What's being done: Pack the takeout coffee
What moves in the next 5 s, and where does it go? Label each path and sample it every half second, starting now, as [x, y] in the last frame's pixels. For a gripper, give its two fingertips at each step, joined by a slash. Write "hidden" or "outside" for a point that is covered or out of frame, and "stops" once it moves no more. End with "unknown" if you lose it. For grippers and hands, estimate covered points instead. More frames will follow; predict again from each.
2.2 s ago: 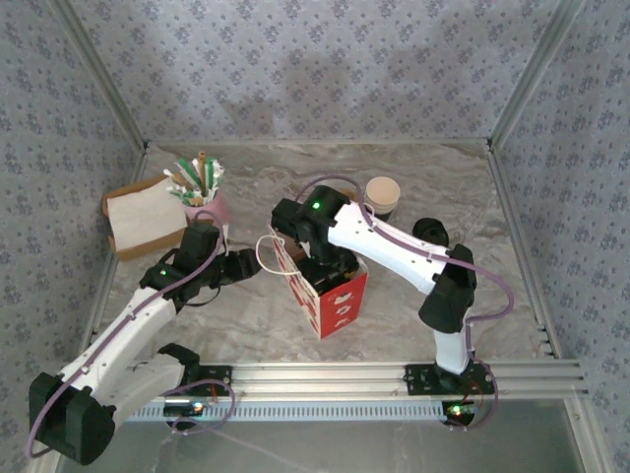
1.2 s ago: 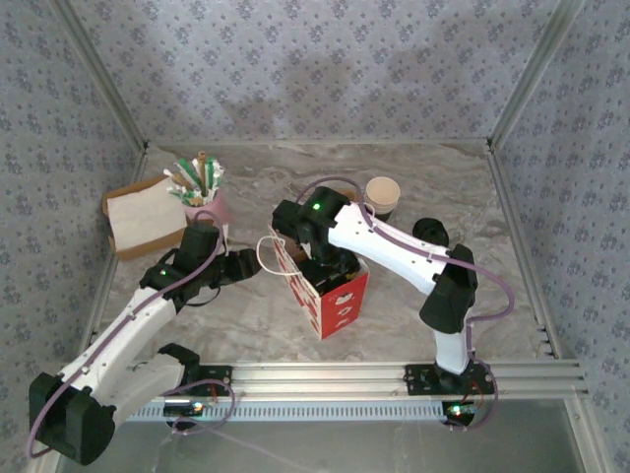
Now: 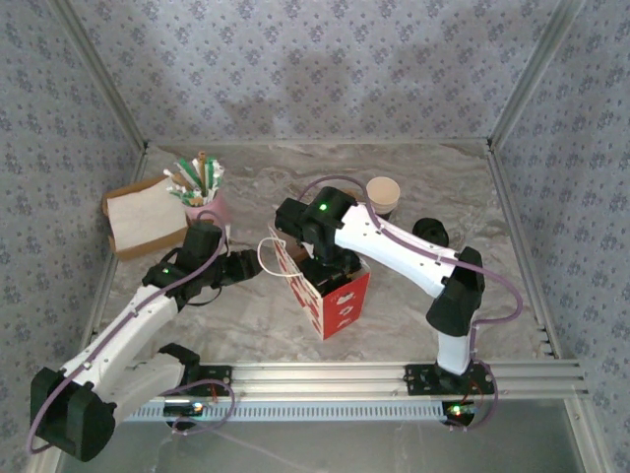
robot's left gripper: [245, 268]/[260, 263] [245, 268]/[261, 263] [245, 268]/[261, 263] [245, 268]/[261, 263] [245, 268]/[261, 263] [245, 269]/[261, 263] [245, 269]/[261, 264] [235, 265]/[252, 259] [213, 241]/[235, 239] [238, 239]/[260, 242] [250, 238]/[272, 242]

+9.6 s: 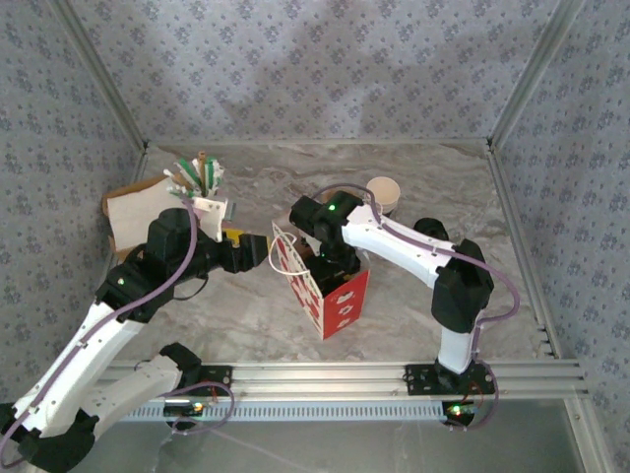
robot's left gripper: [244, 235]/[268, 239] [244, 234]/[268, 239] [243, 222]/[268, 229] [262, 228]/[287, 239] stops

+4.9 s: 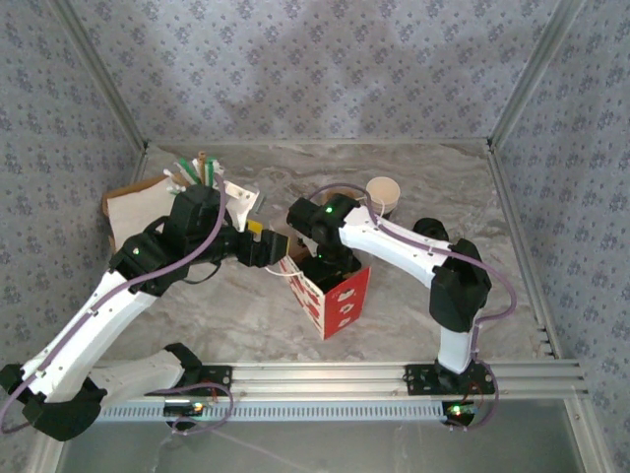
robot's left gripper: [262, 229]/[288, 240] [262, 231]/[288, 242] [262, 231]/[288, 242] [263, 229]/[288, 240] [263, 229]/[288, 240] [262, 230]/[288, 240] [262, 230]/[287, 241] [261, 234]/[285, 243] [264, 241]/[284, 248] stops
robot's right gripper: [312, 292]/[341, 278] [312, 293]/[342, 278] [312, 293]/[343, 277] [312, 293]/[343, 277] [312, 294]/[344, 276] [310, 293]/[343, 274] [309, 292]/[343, 274] [310, 292]/[344, 274] [309, 291]/[344, 274] [308, 282]/[344, 265] [306, 276]/[340, 259]

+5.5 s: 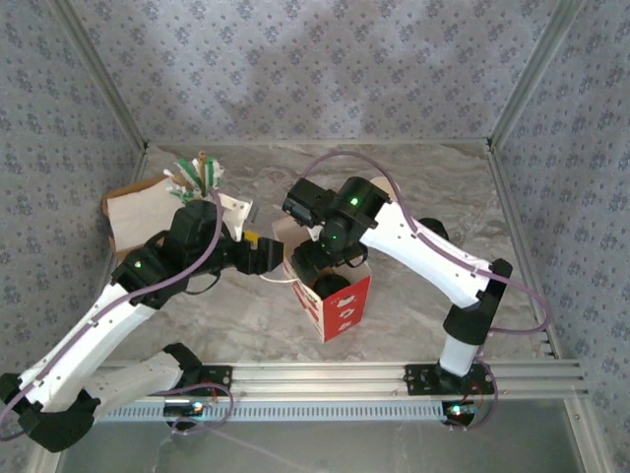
robot's left gripper: [258, 238]/[283, 246] [250, 227]/[280, 237] [230, 223]/[263, 235] [199, 225]/[234, 235] [186, 235]/[223, 239] [181, 250]/[218, 248] [201, 274]/[227, 270] [235, 285]/[252, 281] [260, 285]/[274, 281] [274, 277]/[288, 272] [277, 258]/[290, 253]
robot's right gripper: [309, 272]/[341, 256] [314, 271]/[344, 255] [318, 268]/[348, 252] [330, 263]/[363, 249] [363, 243]/[398, 235] [401, 230]/[436, 235] [412, 246]/[442, 259] [400, 276]/[423, 288] [380, 298]/[403, 306] [367, 308]/[390, 315] [361, 304]/[383, 310]

